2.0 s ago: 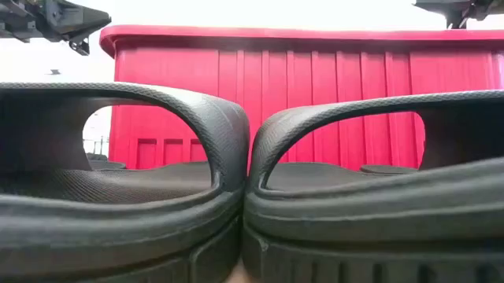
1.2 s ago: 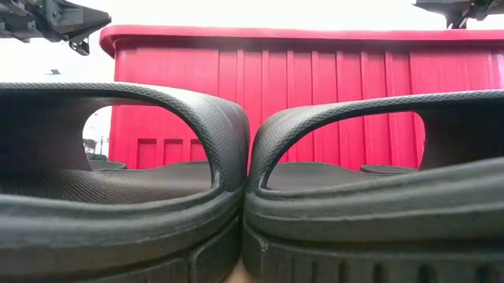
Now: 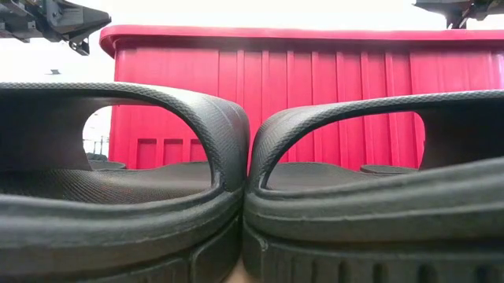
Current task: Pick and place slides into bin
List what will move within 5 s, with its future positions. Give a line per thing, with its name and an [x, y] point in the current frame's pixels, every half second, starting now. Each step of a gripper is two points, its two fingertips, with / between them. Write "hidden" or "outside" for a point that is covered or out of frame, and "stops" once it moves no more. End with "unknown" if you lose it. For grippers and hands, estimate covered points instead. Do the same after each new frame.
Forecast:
robot's left gripper: [109, 18]/[107, 16] [109, 18]/[107, 16] [109, 18]/[107, 16] [110, 18]/[107, 16] [111, 21]/[109, 19] [111, 35]/[109, 34] [110, 39]/[108, 37] [110, 42]/[108, 40] stops
robot's right gripper: [408, 12]/[408, 12] [408, 11]/[408, 11] [407, 8]/[407, 8] outside outside outside outside outside outside outside outside

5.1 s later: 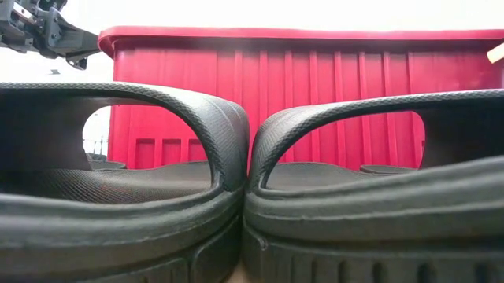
dark grey slide sandal: hidden hidden hidden [499, 3] [466, 4] [408, 21] hidden hidden hidden hidden hidden
robot's right gripper: outside outside outside outside outside [402, 5]/[402, 6] [375, 36]/[375, 36] [362, 85]/[362, 85] [382, 119]/[382, 119] [386, 139]/[386, 139] [392, 160]/[392, 160]

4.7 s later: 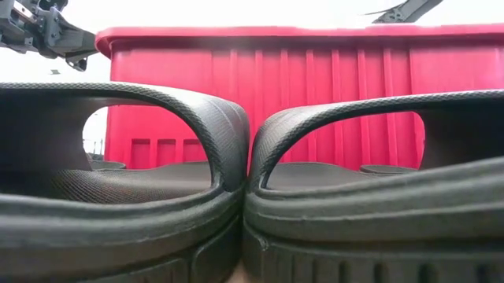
robot's right gripper: [390, 149]/[390, 149] [392, 163]/[392, 163] [391, 165]/[390, 166] [392, 163]/[385, 166] [370, 140]/[366, 143] [367, 133]/[367, 133] [366, 132]/[366, 132] [362, 139]/[362, 139] [344, 125]/[344, 125] [344, 152]/[344, 152] [354, 174]/[354, 174]

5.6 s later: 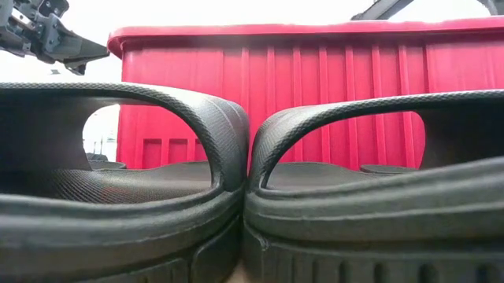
robot's left gripper: [108, 52]/[106, 51] [110, 10]/[108, 7] outside outside outside [120, 8]/[120, 4] [121, 7]/[120, 3] [123, 16]/[122, 12] [124, 19]/[123, 15] [124, 28]/[123, 24] [124, 34]/[123, 30]
robot's right gripper: [345, 159]/[345, 159] outside outside outside [363, 14]/[363, 14] outside outside outside outside outside outside

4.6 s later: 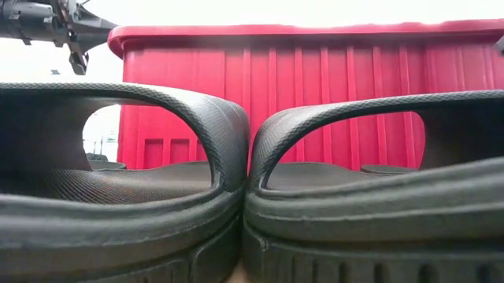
dark grey slide sandal: hidden hidden hidden hidden hidden [346, 2] [364, 25] hidden hidden hidden hidden
robot's left gripper: [124, 33]/[123, 29] [124, 33]/[123, 29] [124, 33]/[123, 29] [124, 33]/[123, 29] [124, 33]/[123, 29] [124, 42]/[123, 39] [124, 44]/[123, 40] [125, 49]/[125, 46] [127, 70]/[127, 67] [129, 84]/[129, 81] [137, 58]/[137, 55]
robot's right gripper: outside outside outside outside outside outside [361, 27]/[361, 27] [344, 70]/[344, 70] [356, 124]/[356, 124] [349, 141]/[349, 141] [351, 146]/[351, 146]

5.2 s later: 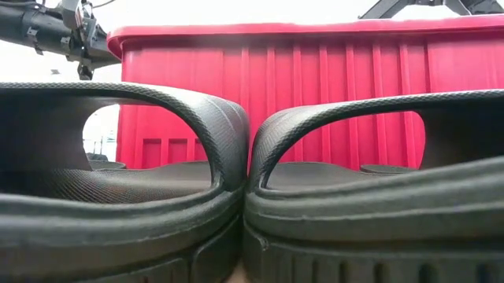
robot's left gripper: [137, 56]/[137, 53] [137, 56]/[137, 53] [137, 56]/[137, 53] [137, 56]/[137, 54] [136, 63]/[136, 61] [136, 63]/[136, 60] [136, 64]/[136, 61] [134, 57]/[134, 54] [130, 11]/[129, 8] outside outside
robot's right gripper: [351, 149]/[351, 149] [340, 159]/[339, 160] [340, 162]/[336, 166] [317, 139]/[313, 140] [283, 135]/[283, 136] [300, 163]/[300, 163] [313, 156]/[313, 156] [280, 82]/[280, 82] outside outside outside

